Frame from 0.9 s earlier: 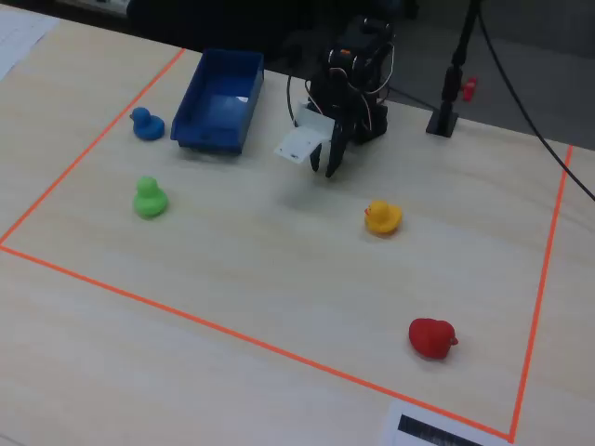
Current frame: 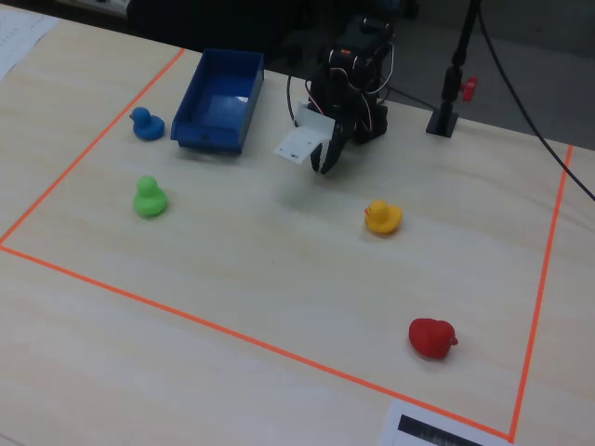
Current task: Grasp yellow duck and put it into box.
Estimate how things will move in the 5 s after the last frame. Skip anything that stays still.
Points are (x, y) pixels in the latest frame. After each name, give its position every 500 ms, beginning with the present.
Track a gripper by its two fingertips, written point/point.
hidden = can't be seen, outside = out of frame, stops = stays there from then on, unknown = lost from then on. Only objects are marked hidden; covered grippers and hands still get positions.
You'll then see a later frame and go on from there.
yellow rubber duck: (383, 217) (383, 217) (383, 217) (383, 217) (383, 217) (383, 217) (383, 217) (382, 218) (377, 213) (281, 171) (177, 85)
gripper: (318, 173)/(320, 174) (318, 174)/(324, 177) (326, 170)/(360, 181) (343, 151)/(385, 159) (377, 175)/(421, 185) (369, 196)/(412, 209) (358, 205)/(398, 219) (359, 210)/(395, 224) (366, 214)/(373, 217) (301, 186)/(304, 187) (176, 88)/(176, 91)

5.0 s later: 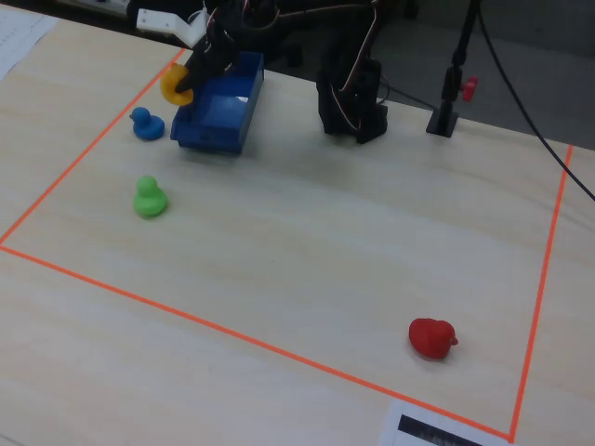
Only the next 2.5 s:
yellow rubber duck: (177, 85) (192, 76) (200, 95) (205, 108) stops
gripper: (176, 88)/(176, 91) (191, 77)/(191, 80) (208, 92)/(208, 95) (203, 93)/(202, 110) (224, 85)/(224, 86) (294, 167)/(294, 167)

